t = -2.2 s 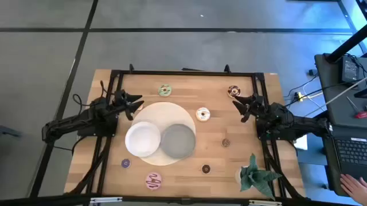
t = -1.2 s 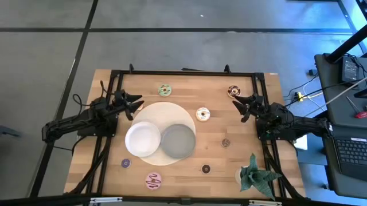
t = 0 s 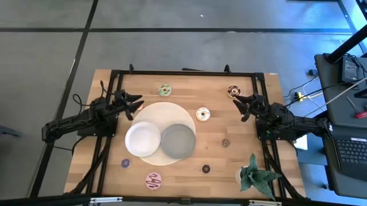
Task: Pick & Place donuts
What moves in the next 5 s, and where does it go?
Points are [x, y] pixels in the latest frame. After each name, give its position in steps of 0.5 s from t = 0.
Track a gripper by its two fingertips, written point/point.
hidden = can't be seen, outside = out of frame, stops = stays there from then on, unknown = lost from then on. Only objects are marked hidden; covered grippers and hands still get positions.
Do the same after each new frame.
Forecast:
robot's left gripper: [142, 97]/[144, 101] [142, 97]/[144, 101] [141, 94]/[143, 98] [139, 90]/[142, 92] [137, 95]/[142, 97] [135, 102]/[140, 103] [135, 105]/[139, 106] [137, 106]/[138, 106] [145, 107]/[145, 107] [145, 117]/[145, 117] [143, 130]/[144, 131]
robot's right gripper: [233, 100]/[235, 96] [236, 95]/[239, 92] [239, 92]/[241, 90] [241, 90]/[244, 88] stops

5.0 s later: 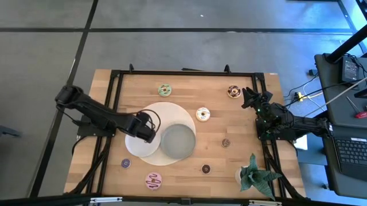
robot's left gripper: [143, 130]/[144, 131] [142, 133]/[142, 133] [142, 133]/[142, 134] [140, 133]/[143, 135] [134, 131]/[139, 133] [136, 145]/[140, 148] [121, 163]/[126, 164] [121, 162]/[125, 163] [122, 161]/[126, 162] [123, 162]/[127, 164] [124, 164]/[126, 165]

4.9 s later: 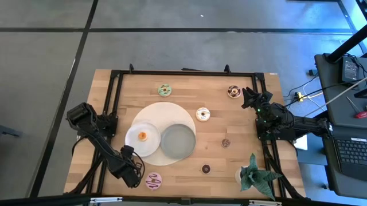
robot's left gripper: [123, 163]/[126, 164] [135, 145]/[137, 146] [139, 143]/[140, 144] [139, 143]/[141, 143] [140, 144]/[142, 144] [140, 143]/[142, 144] [136, 143]/[142, 145] [136, 144]/[141, 146] [137, 141]/[142, 143] [138, 141]/[143, 143] [140, 144]/[146, 146]
robot's right gripper: [243, 88]/[247, 87] [244, 88]/[248, 87] [244, 88]/[248, 87] [244, 88]/[248, 87] [244, 88]/[248, 87] [244, 88]/[248, 87] [244, 88]/[248, 87] [244, 88]/[248, 87] [243, 88]/[247, 87] [238, 93]/[240, 90] [231, 97]/[233, 91]

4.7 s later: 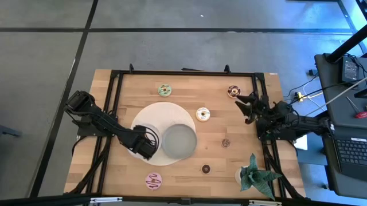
robot's left gripper: [140, 143]/[145, 144] [141, 144]/[146, 145] [142, 140]/[148, 141] [141, 141]/[146, 143] [141, 141]/[146, 143] [141, 141]/[147, 143] [142, 143]/[147, 144] [142, 143]/[147, 144] [140, 139]/[145, 140] [146, 120]/[151, 123] [148, 117]/[153, 120]
robot's right gripper: [235, 101]/[236, 95] [219, 98]/[221, 92] [188, 117]/[189, 110] [167, 137]/[166, 130] [154, 146]/[153, 139] [148, 150]/[148, 143] [149, 150]/[148, 144] [151, 151]/[150, 145] [149, 146]/[148, 139] [183, 113]/[185, 107] [203, 108]/[207, 105]

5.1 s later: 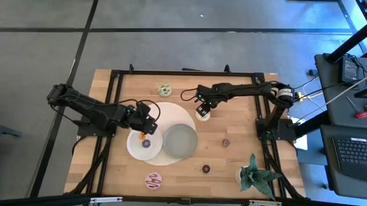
white frosted donut: [203, 114] [203, 114] [202, 114] [182, 130] stops
robot's left gripper: [149, 116]/[153, 120] [149, 112]/[153, 116] [149, 112]/[153, 116] [149, 113]/[153, 116] [149, 113]/[153, 117] [149, 113]/[153, 117] [149, 113]/[153, 117] [149, 114]/[153, 118] [149, 117]/[152, 121] [149, 118]/[153, 123] [166, 126]/[166, 134]
robot's right gripper: [205, 109]/[209, 106] [205, 113]/[208, 110] [203, 110]/[203, 110] [186, 124]/[186, 124] [184, 128]/[184, 128] [183, 129]/[183, 128] [182, 129]/[184, 127] [180, 126]/[182, 122] [185, 131]/[186, 126] [212, 129]/[214, 125] [216, 129]/[219, 125]

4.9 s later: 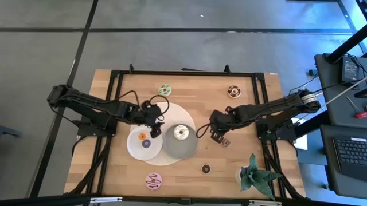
pink drizzled donut: [153, 181] [153, 181] hidden hidden hidden hidden [178, 148] [179, 148] stops
robot's left gripper: [162, 117]/[164, 124] [160, 157]/[159, 166] [157, 172]/[156, 181] [155, 174]/[154, 182] [156, 174]/[155, 180] [166, 165]/[166, 165] [180, 144]/[180, 145] [180, 145]/[180, 146] [180, 145]/[181, 147] [179, 144]/[182, 148] [179, 142]/[181, 147]

